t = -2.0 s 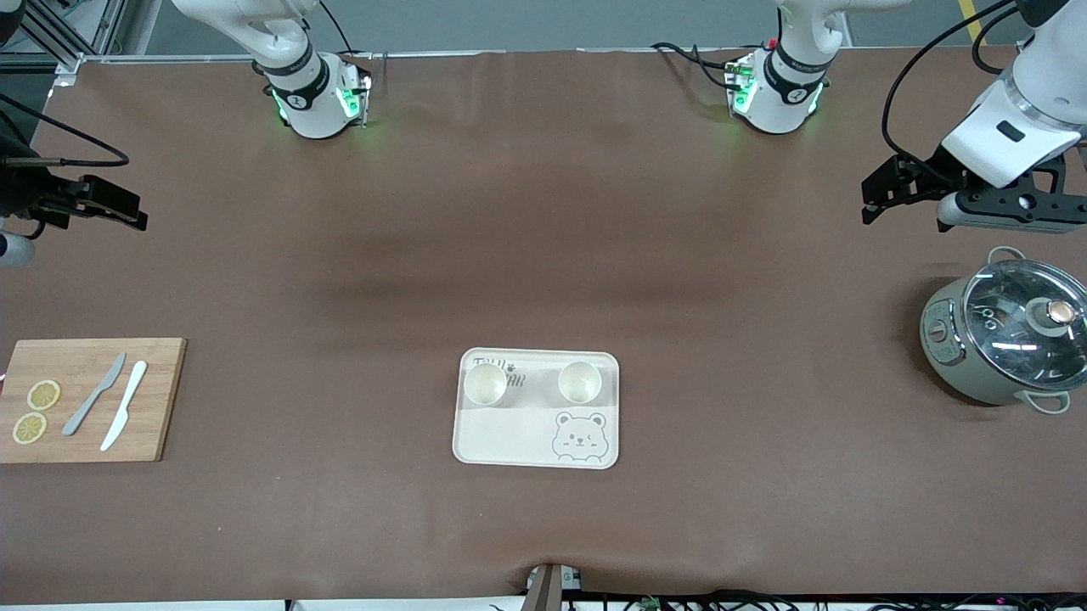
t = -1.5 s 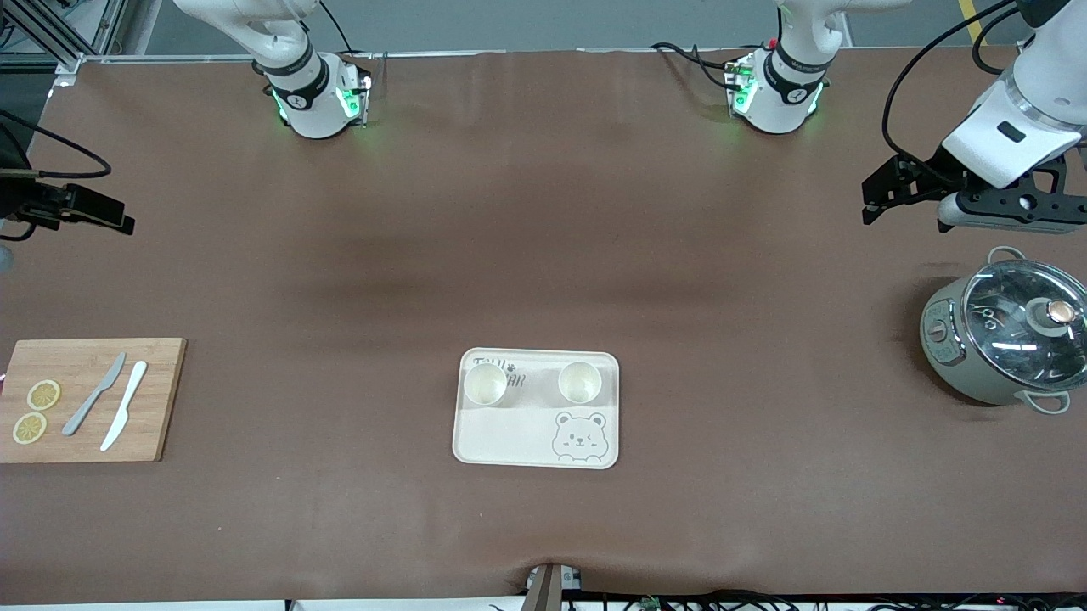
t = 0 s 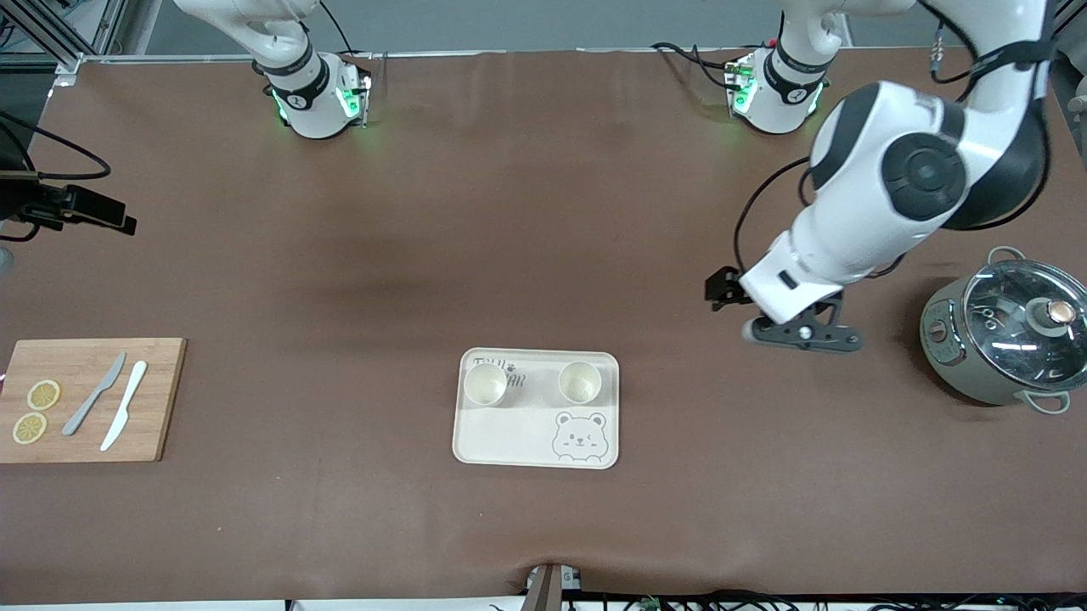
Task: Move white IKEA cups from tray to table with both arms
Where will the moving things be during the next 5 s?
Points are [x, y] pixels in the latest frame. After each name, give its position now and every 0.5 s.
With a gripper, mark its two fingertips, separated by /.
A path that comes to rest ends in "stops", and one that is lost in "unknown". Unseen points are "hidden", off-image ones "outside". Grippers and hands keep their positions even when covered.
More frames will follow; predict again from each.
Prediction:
robot's left gripper: [715, 306]/[774, 313] [644, 333]/[700, 341] [609, 357]/[663, 364] [586, 379]/[637, 384] [578, 392]/[626, 397] [577, 393]/[625, 397] [572, 388]/[618, 390] [571, 387]/[615, 388] [587, 390]/[599, 391] [592, 389]/[594, 389] [589, 394]/[591, 394]

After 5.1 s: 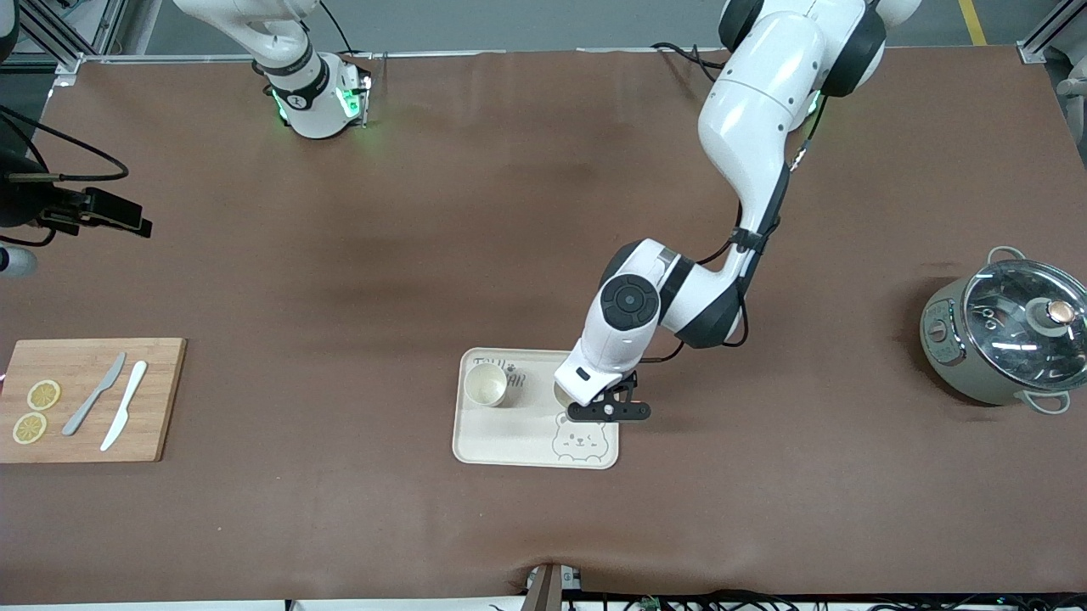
white cup: [576, 384] [597, 370] [643, 343] [704, 310] [732, 289] [752, 284] [773, 279] [772, 277] [766, 279] stops
robot's left gripper: [590, 393]/[592, 393] [611, 381]/[613, 381] [656, 350]/[658, 350] [723, 316]/[725, 316] [754, 293]/[756, 293] [771, 287]/[773, 287] [786, 289]/[788, 289] [782, 288]/[783, 289] [773, 292]/[775, 292] stops
robot's right gripper: [83, 229]/[149, 231] [92, 233]/[157, 234] [124, 249]/[185, 250] [161, 264]/[219, 269] [209, 275]/[262, 287] [241, 287]/[292, 302] [275, 296]/[323, 316] [286, 299]/[334, 320] [309, 307]/[354, 330] [329, 317]/[372, 342] [362, 326]/[398, 358]

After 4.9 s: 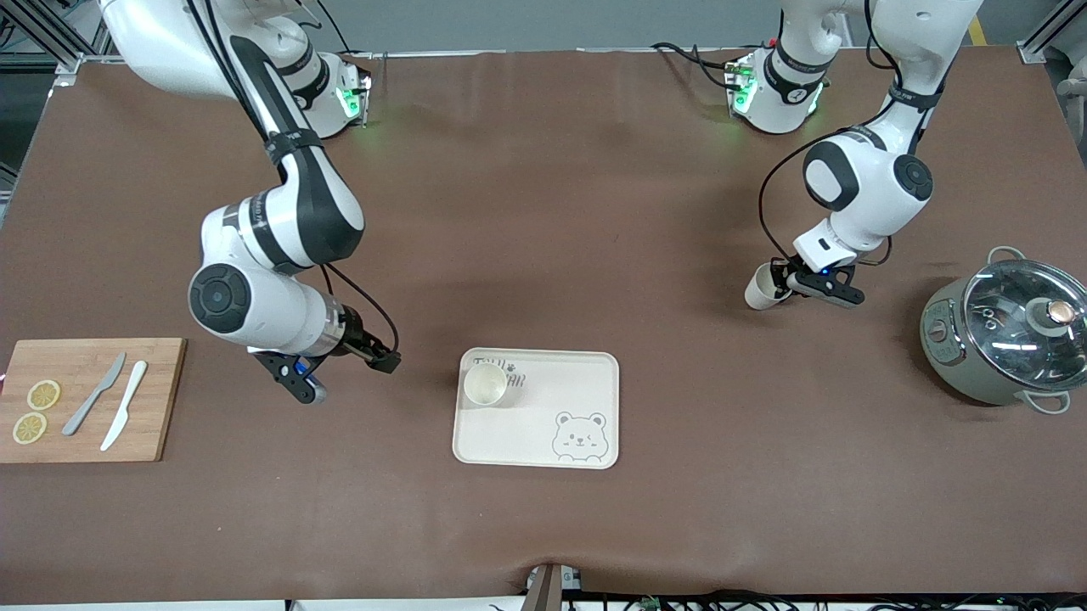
white cup: [486, 384] [486, 384] [486, 384] [486, 384] [486, 384] [486, 382] [476, 380] [447, 379] [407, 369] [359, 352] [314, 346]
robot's left gripper: [778, 297]/[780, 298] [771, 296]/[795, 304] [768, 293]/[810, 307] [771, 296]/[814, 310] [774, 288]/[816, 304] [827, 282]/[877, 295] [829, 282]/[883, 293] [806, 286]/[861, 295] [793, 282]/[849, 290] stops
robot's right gripper: [360, 325]/[396, 357] [395, 337]/[426, 372] [438, 332]/[468, 366] [437, 342]/[467, 377] [452, 348]/[477, 379] [468, 355]/[484, 374] [476, 369]/[477, 370] [442, 364]/[443, 365] [397, 360]/[398, 361] [343, 343]/[344, 344] [290, 340]/[291, 340]

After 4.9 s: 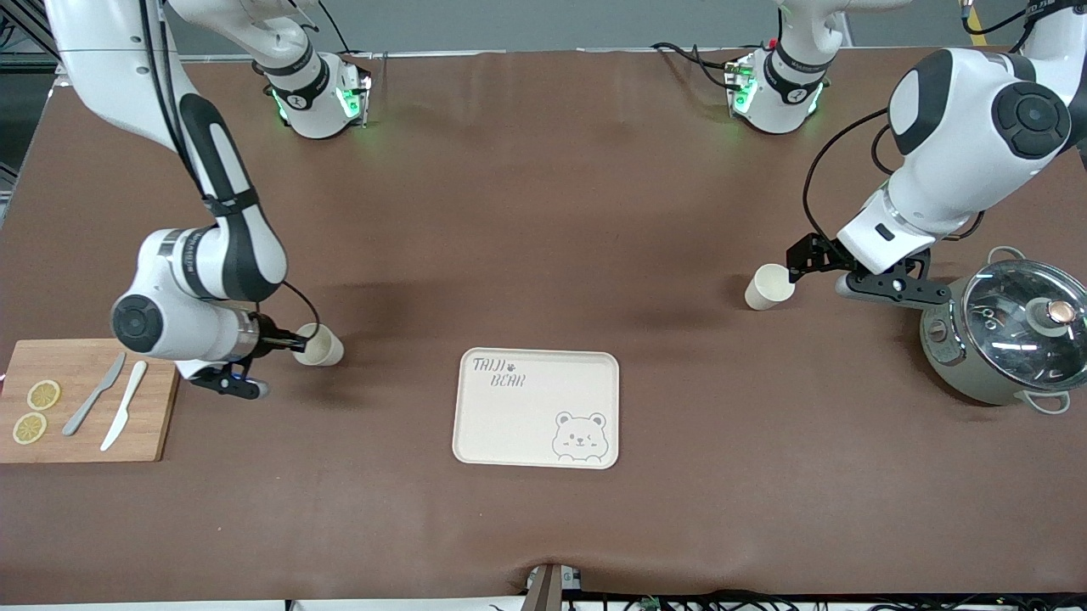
white cup: [318, 346] [282, 341] [270, 338] stops
robot's left gripper: [793, 278]/[849, 287] [794, 280]/[851, 289] [800, 286]/[860, 295] [819, 283]/[884, 290] [819, 283]/[883, 290] [814, 276]/[878, 284] [815, 266]/[879, 275] stops
robot's right gripper: [296, 340]/[298, 341] [261, 338]/[262, 338] [249, 337]/[250, 337] [238, 330]/[260, 332] [225, 325]/[267, 327] [215, 316]/[258, 318] [184, 313]/[232, 313] [145, 307]/[196, 307] [128, 303]/[186, 296] [97, 267]/[160, 262] [84, 229]/[150, 224]

